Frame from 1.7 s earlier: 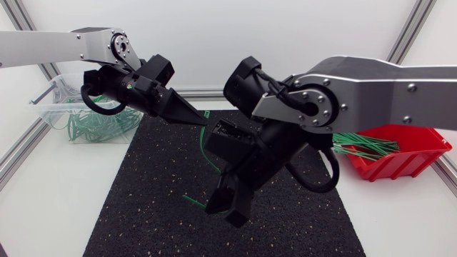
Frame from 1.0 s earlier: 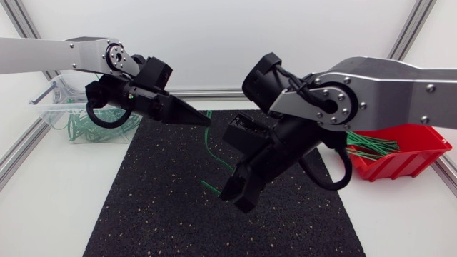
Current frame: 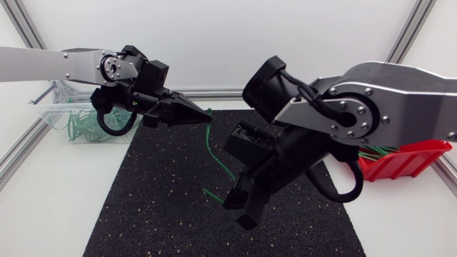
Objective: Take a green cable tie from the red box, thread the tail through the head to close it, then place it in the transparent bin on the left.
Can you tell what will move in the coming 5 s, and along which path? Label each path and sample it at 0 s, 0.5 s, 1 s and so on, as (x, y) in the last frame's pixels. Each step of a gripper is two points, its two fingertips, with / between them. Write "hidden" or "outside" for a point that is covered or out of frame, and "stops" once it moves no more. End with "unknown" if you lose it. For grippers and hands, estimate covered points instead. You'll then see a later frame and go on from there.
green cable tie: (221, 165) (216, 168) (211, 171) (210, 167) (214, 159) (218, 153) (221, 147) (219, 147) (227, 157) (234, 163) (232, 165)
robot's left gripper: (212, 121)/(212, 121) (212, 141)/(212, 141) (208, 125)/(208, 125) (210, 135)/(210, 135) (212, 132)/(212, 132) (217, 127)/(217, 127) (219, 125)/(219, 125) (219, 124)/(219, 124) (222, 133)/(222, 133) (226, 140)/(226, 140) (227, 134)/(227, 134)
robot's right gripper: (222, 209)/(222, 209) (218, 205)/(218, 205) (209, 199)/(209, 199) (208, 187)/(208, 187) (199, 158)/(199, 158) (204, 142)/(204, 142) (204, 133)/(204, 133) (199, 118)/(199, 118) (219, 129)/(219, 129) (224, 138)/(224, 138) (215, 147)/(215, 147)

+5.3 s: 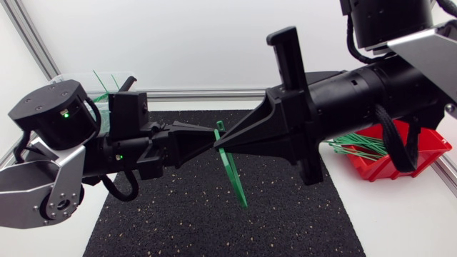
green cable tie: (231, 165) (229, 164) (228, 163) (227, 162) stops
robot's left gripper: (228, 136)/(228, 136) (223, 133)/(223, 133) (220, 132)/(220, 132) stops
robot's right gripper: (211, 148)/(211, 148) (207, 143)/(207, 143) (207, 141)/(207, 141) (207, 137)/(207, 137) (200, 138)/(200, 138) stops

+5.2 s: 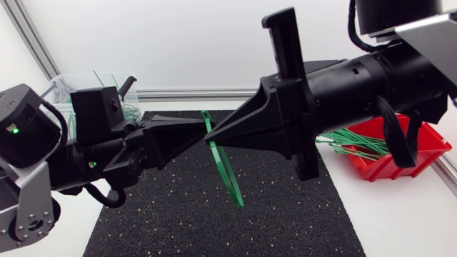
green cable tie: (224, 161) (219, 156) (217, 153) stops
robot's right gripper: (201, 140)/(201, 140) (197, 121)/(197, 121) (192, 130)/(192, 130) (190, 125)/(190, 125) (187, 128)/(187, 128) (190, 127)/(190, 127) (191, 127)/(191, 127) (191, 127)/(191, 127) (190, 129)/(190, 129) (191, 126)/(191, 126) (192, 132)/(192, 132)

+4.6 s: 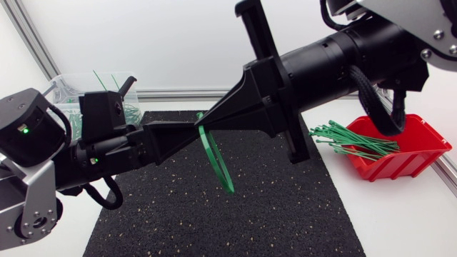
green cable tie: (216, 153) (216, 155) (216, 156) (216, 157) (216, 157) (215, 157) (209, 162) (209, 178) (210, 181) stops
robot's left gripper: (211, 128)/(211, 128) (210, 127)/(210, 127) (212, 130)/(212, 130) (212, 129)/(212, 129) (211, 127)/(211, 127) (214, 131)/(214, 131) (207, 138)/(207, 138) (210, 154)/(210, 154) (212, 156)/(212, 156) (213, 158)/(213, 159) (214, 160)/(214, 160)
robot's right gripper: (191, 126)/(191, 126) (191, 133)/(191, 133) (191, 133)/(191, 133) (191, 132)/(191, 132) (195, 127)/(195, 127) (196, 121)/(196, 121) (202, 93)/(213, 121) (207, 114)/(219, 137) (197, 128)/(207, 143) (197, 137)/(202, 143) (201, 138)/(201, 139)

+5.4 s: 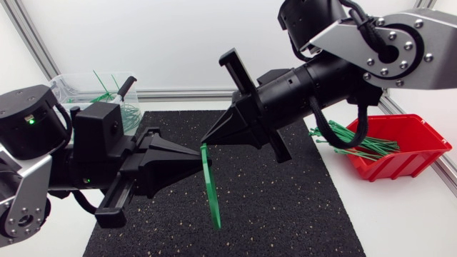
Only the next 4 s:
green cable tie: (211, 186) (204, 152) (142, 77) (113, 86) (90, 99) (86, 102) stops
robot's left gripper: (213, 164)/(213, 164) (209, 138)/(209, 138) (137, 69)/(137, 69) (67, 46)/(68, 46) (54, 60)/(84, 64) (48, 62)/(87, 67) (45, 100)/(87, 105) (32, 128)/(78, 131) (47, 153)/(89, 155)
robot's right gripper: (200, 142)/(200, 142) (214, 138)/(232, 151) (249, 122)/(281, 138) (276, 117)/(311, 130) (295, 111)/(332, 124) (352, 111)/(391, 123) (385, 139)/(429, 147) (384, 148)/(429, 154) (365, 152)/(407, 154)

